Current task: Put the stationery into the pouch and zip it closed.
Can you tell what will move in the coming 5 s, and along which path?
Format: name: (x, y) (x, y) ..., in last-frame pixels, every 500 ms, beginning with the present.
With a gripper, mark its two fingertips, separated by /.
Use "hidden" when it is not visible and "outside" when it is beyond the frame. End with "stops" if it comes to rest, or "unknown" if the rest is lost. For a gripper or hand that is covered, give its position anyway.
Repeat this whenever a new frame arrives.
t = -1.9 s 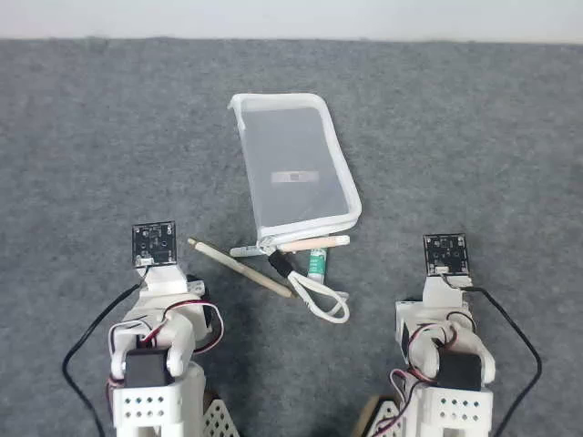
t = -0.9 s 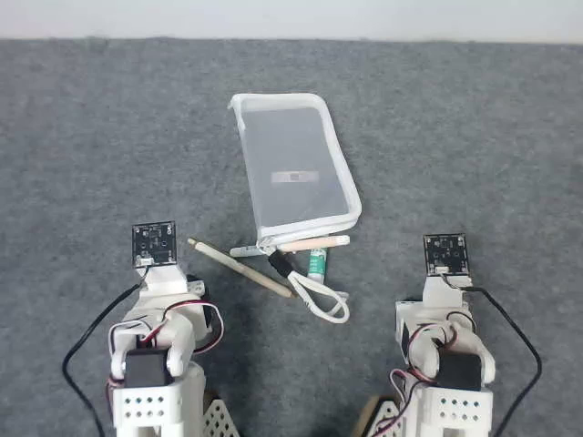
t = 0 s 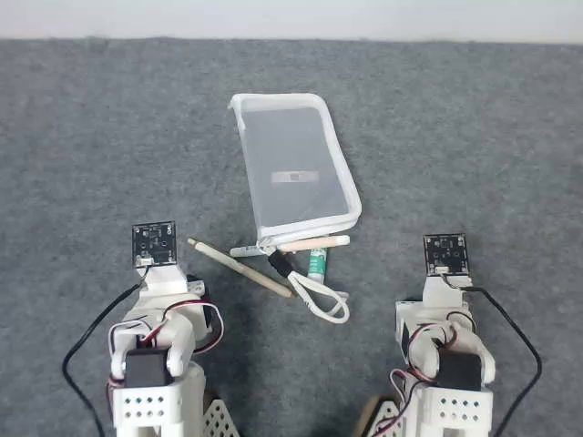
left gripper: (175, 271)/(186, 271) (175, 271)/(186, 271) (175, 271)/(186, 271) (176, 267)/(187, 267) (179, 259)/(189, 260) (169, 258)/(179, 258) (159, 256)/(169, 256) (156, 254)/(166, 254) (156, 253)/(166, 253) (155, 251)/(165, 251) (154, 249)/(169, 249)
right gripper: (414, 297)/(424, 297) (413, 297)/(423, 297) (412, 297)/(422, 297) (412, 292)/(422, 292) (412, 283)/(423, 283) (370, 258)/(384, 254) (328, 233)/(345, 224) (307, 239)/(325, 227) (291, 253)/(310, 238) (275, 267)/(295, 249) (273, 266)/(290, 252)

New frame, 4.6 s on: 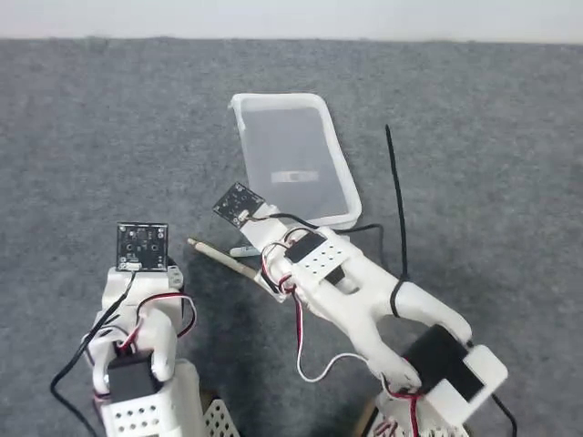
translucent white zipper pouch: (293, 167) (293, 168) (292, 171) (294, 177) (296, 178) (296, 179) (294, 180) (278, 182) (256, 182) (242, 181) (230, 180)
left gripper: (155, 250)/(165, 250) (153, 249)/(170, 248) (148, 247)/(186, 247) (139, 239)/(219, 242) (173, 236)/(257, 249) (199, 227)/(271, 244) (210, 220)/(271, 235) (202, 218)/(227, 225) (183, 219)/(190, 221) (172, 219)/(179, 220) (163, 220)/(170, 220)
right gripper: (271, 269)/(292, 251) (274, 265)/(289, 252) (276, 259)/(287, 251) (279, 254)/(290, 246) (287, 247)/(298, 239) (286, 248)/(297, 239) (284, 249)/(294, 240) (278, 247)/(289, 239) (278, 246)/(289, 237) (285, 241)/(296, 232) (295, 234)/(306, 225)

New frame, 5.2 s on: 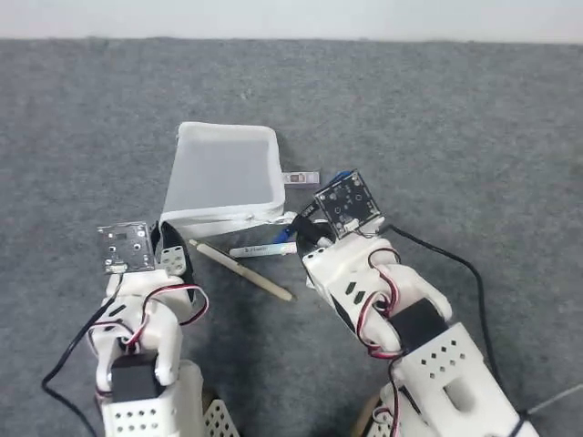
translucent white zipper pouch: (224, 179) (224, 179) (237, 179) (243, 189) (233, 201) (220, 205) (211, 206) (202, 208) stops
left gripper: (157, 220)/(165, 220) (156, 220)/(164, 220) (149, 221)/(188, 219) (155, 220)/(211, 225) (165, 224)/(194, 228) (163, 227)/(171, 228) (154, 228)/(162, 229) (146, 229)/(154, 230) stops
right gripper: (299, 231)/(310, 222) (302, 230)/(312, 221) (307, 228)/(318, 219) (303, 238)/(315, 227) (300, 245)/(312, 234) (303, 241)/(321, 229) (308, 235)/(336, 222) (312, 229)/(351, 214) (320, 210)/(357, 203) (324, 195)/(359, 194) (325, 187)/(356, 189)

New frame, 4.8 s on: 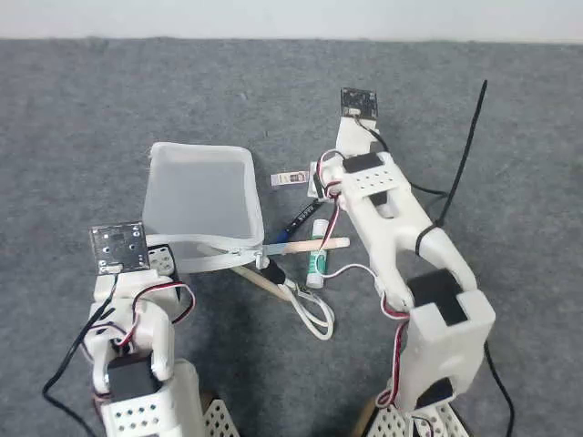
translucent white zipper pouch: (202, 208) (202, 208) (202, 208) (202, 208) (202, 208) (202, 208) (200, 207) (199, 205) (196, 202) (194, 197) (194, 185)
blue-capped black marker: (312, 208) (313, 208) (317, 211) (322, 220) (326, 229) (331, 241) (325, 243) stops
pastel pink and blue pen: (290, 247) (290, 247) (292, 247) (295, 249) (288, 261) (278, 272) (283, 275) stops
left gripper: (146, 229)/(154, 230) (146, 229)/(154, 230) (146, 229)/(154, 230) (146, 229)/(154, 230) (146, 229)/(154, 231) (145, 229)/(154, 231) (140, 218)/(148, 222) (134, 206)/(142, 210) (127, 193)/(135, 197) (121, 180)/(130, 185) (130, 178)/(139, 181)
right gripper: (324, 188)/(357, 189) (327, 186)/(353, 189) (328, 186)/(348, 190) (327, 189)/(342, 192) (329, 193)/(344, 196) (328, 198)/(344, 200) (322, 203)/(338, 205) (319, 204)/(336, 206) (321, 200)/(337, 202) stops

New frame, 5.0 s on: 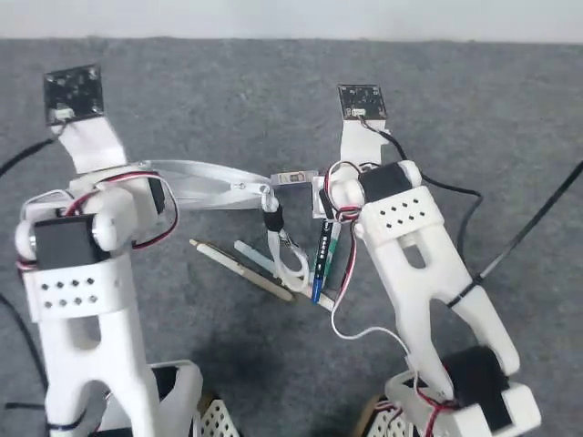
translucent white zipper pouch: (194, 186) (194, 181) (194, 181) (194, 181) (194, 181) (194, 181) (194, 181) (194, 181) (194, 181) (173, 182) (151, 182)
blue-capped black marker: (324, 241) (313, 231) (285, 238) (245, 168) (233, 151) (229, 153) (230, 167) hidden hidden hidden hidden
left gripper: (130, 178)/(139, 181) (130, 173)/(139, 176) (130, 173)/(139, 176) (130, 173)/(139, 176) (130, 173)/(139, 176) (130, 173)/(139, 176) (130, 173)/(139, 176) (130, 173)/(139, 176) (130, 173)/(139, 176) (112, 179)/(121, 181) (93, 185)/(102, 186)
right gripper: (322, 200)/(338, 202) (312, 187)/(330, 188) (281, 205)/(304, 197) (251, 143)/(280, 137) (234, 136)/(263, 129) (226, 142)/(253, 135) (225, 157)/(251, 149) (227, 162)/(255, 144) (229, 164)/(261, 134) (259, 180)/(295, 157) (290, 196)/(329, 181)

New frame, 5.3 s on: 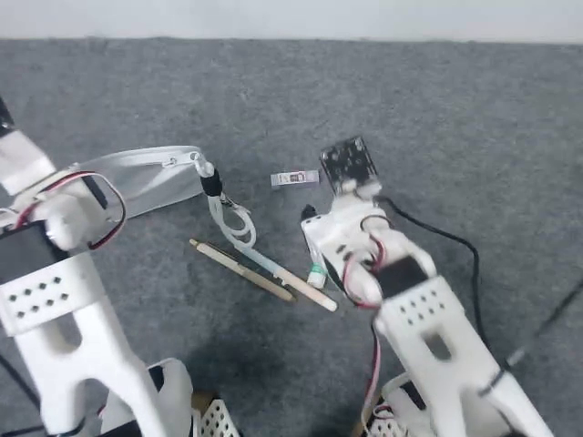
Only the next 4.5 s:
translucent white zipper pouch: (138, 182) (140, 183) (140, 183) (140, 183) (140, 183) (143, 182) (156, 178) (159, 178) (164, 178) (168, 177)
green and white glue stick: (324, 254) (324, 254) (325, 254) (326, 254) (323, 251) (331, 249) (315, 263) (266, 220) (222, 197) (202, 173)
left gripper: (82, 188)/(91, 189) (83, 189)/(92, 190) (84, 189)/(93, 190) (84, 189)/(93, 190) (84, 189)/(93, 190) (87, 189)/(96, 190) (102, 186)/(111, 187) (105, 188)/(114, 189) (111, 188)/(120, 189) (119, 188)/(128, 189)
right gripper: (308, 206)/(350, 195) (309, 220)/(348, 215) (312, 232)/(345, 231) (316, 234)/(338, 234) (313, 233)/(333, 232) (316, 232)/(337, 226) (296, 248)/(319, 236) (250, 202)/(278, 190) (200, 184)/(228, 168) (178, 165)/(208, 144)

